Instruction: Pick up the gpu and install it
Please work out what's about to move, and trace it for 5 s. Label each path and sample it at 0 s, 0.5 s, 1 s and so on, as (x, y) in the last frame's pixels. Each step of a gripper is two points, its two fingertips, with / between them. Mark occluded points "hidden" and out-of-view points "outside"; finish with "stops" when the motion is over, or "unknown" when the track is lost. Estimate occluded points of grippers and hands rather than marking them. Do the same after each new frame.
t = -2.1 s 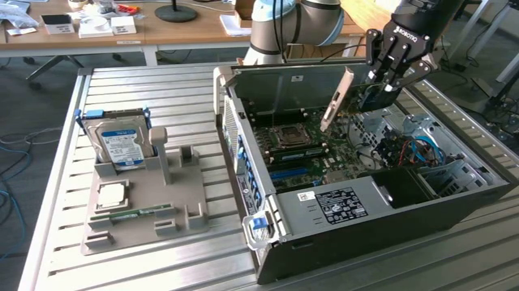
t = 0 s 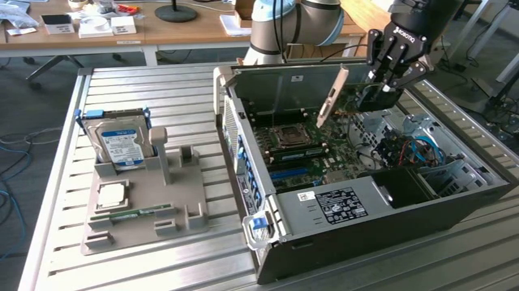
graphics card with metal bracket: (361, 98) (361, 98) (361, 98) (359, 100) (358, 101) (357, 102) (356, 103) (354, 105) (352, 106) (350, 108) (348, 110)
gripper: (370, 93)/(376, 99) (370, 93)/(376, 99) (371, 92)/(377, 98) (369, 94)/(375, 100) (367, 97)/(373, 103) (367, 97)/(372, 103) (367, 98)/(371, 104) (364, 102)/(369, 108) (361, 105)/(366, 111) stops

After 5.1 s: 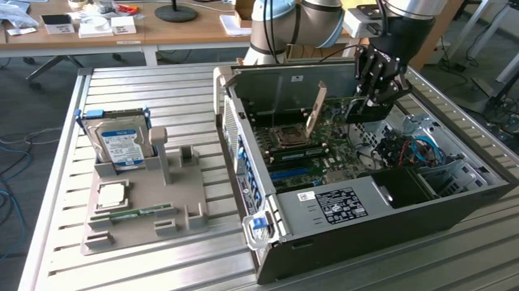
graphics card with metal bracket: (348, 110) (346, 110) (343, 111) (340, 112) (338, 113) (337, 114) (336, 115) (336, 116) (335, 117) (334, 118) (332, 121)
gripper: (359, 106)/(363, 112) (358, 106)/(362, 112) (354, 107)/(358, 113) (350, 108)/(354, 114) (349, 109)/(353, 115) (348, 110)/(352, 116) (348, 110)/(352, 116) (347, 113)/(351, 119) (347, 113)/(351, 119) (346, 115)/(350, 121) (344, 116)/(348, 122)

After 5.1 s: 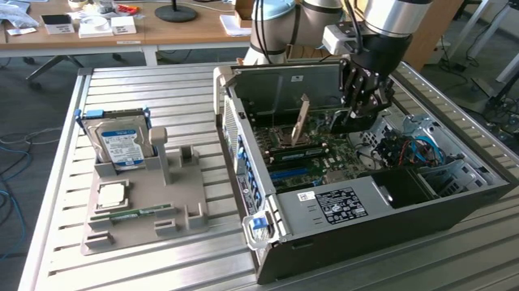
graphics card with metal bracket: (332, 121) (329, 124) (326, 127) (324, 129) (323, 130) (320, 132) (318, 135) stops
gripper: (344, 117)/(347, 123) (340, 120)/(344, 126) (337, 123)/(341, 129) (336, 124)/(340, 130) (335, 125)/(338, 131) (332, 127)/(335, 133) (330, 130)/(333, 136) stops

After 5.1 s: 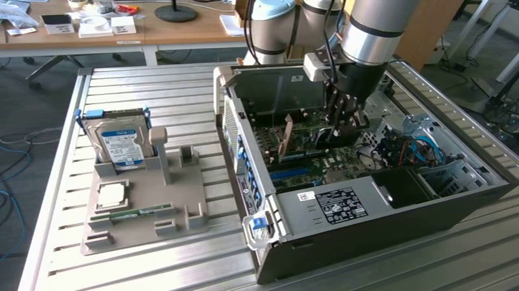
graphics card with metal bracket: (315, 138) (314, 140) (312, 142) (310, 144) (308, 146) (306, 148) (305, 150) (303, 151) (301, 152) (299, 154) (296, 155)
gripper: (328, 134)/(331, 140) (326, 135)/(330, 142) (323, 137)/(326, 143) (320, 139)/(324, 145) (319, 141)/(322, 147) (318, 144)/(321, 150) (316, 145)/(319, 152) (313, 146)/(316, 153) (312, 148)/(315, 154) (310, 149)/(313, 155) (307, 150)/(310, 157)

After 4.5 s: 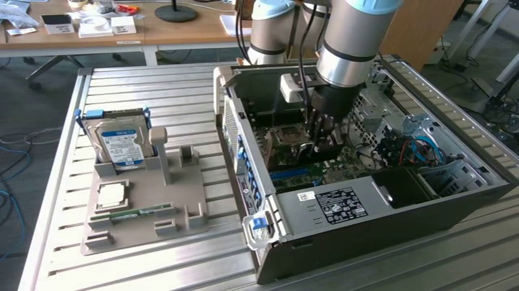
gripper: (310, 149)/(313, 155) (307, 150)/(310, 157) (305, 151)/(308, 158) (304, 152)/(307, 158) (303, 152)/(306, 158) (303, 152)/(305, 159) stops

